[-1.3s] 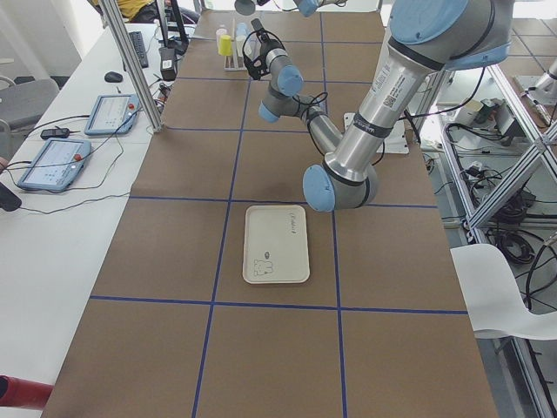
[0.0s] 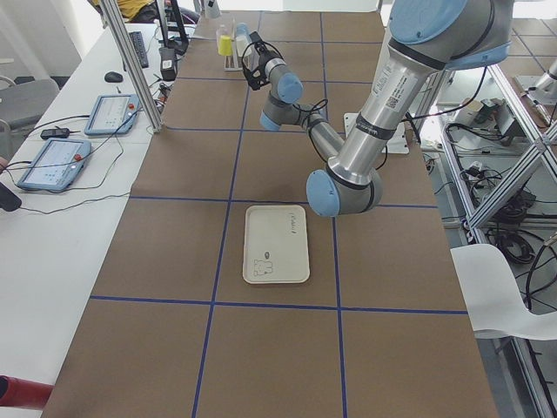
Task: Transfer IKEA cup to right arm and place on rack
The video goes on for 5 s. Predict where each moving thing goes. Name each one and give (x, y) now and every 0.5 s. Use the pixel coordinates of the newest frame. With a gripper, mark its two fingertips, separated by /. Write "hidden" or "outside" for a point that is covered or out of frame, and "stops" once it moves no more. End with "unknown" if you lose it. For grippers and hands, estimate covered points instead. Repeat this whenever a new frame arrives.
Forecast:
grey IKEA cup: (212, 10) (218, 12) (220, 15) (221, 18) (223, 21) (223, 25) (223, 28) stops
robot's left gripper: (262, 55)/(252, 35) (262, 56)/(252, 37) (262, 58)/(251, 39) (262, 59)/(252, 39) (262, 59)/(252, 39) (262, 58)/(252, 39) (261, 61)/(252, 41) (249, 90)/(245, 66) (221, 163)/(227, 138) (182, 238)/(200, 216) (177, 284)/(199, 262)
robot's right gripper: (211, 7)/(211, 4) (216, 10)/(215, 5) (218, 15)/(216, 10) (218, 18)/(217, 12) (220, 21)/(219, 16) (222, 26)/(221, 20) (223, 28)/(221, 19) (220, 14)/(220, 6) (239, 4)/outside (257, 7)/(257, 1) (261, 10)/(261, 4)

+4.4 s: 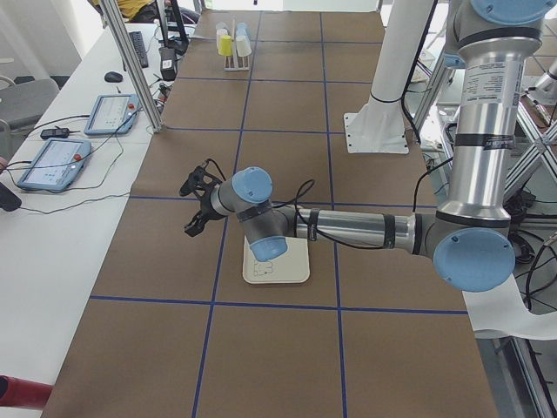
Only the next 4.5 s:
robot's left gripper: (189, 226)/(205, 203) (174, 282)/(196, 260) (187, 282)/(206, 256) (191, 282)/(210, 256) (193, 276)/(212, 250) (197, 273)/(216, 247) (207, 265)/(225, 238) (207, 253)/(226, 227) (207, 248)/(226, 223) (207, 247)/(226, 223)
robot's right gripper: (255, 6)/(256, 0) (261, 9)/(261, 3) (262, 11)/(262, 5) (263, 14)/(263, 8) (259, 15)/(260, 9) (258, 13)/(259, 7) (256, 8)/(257, 2) stops

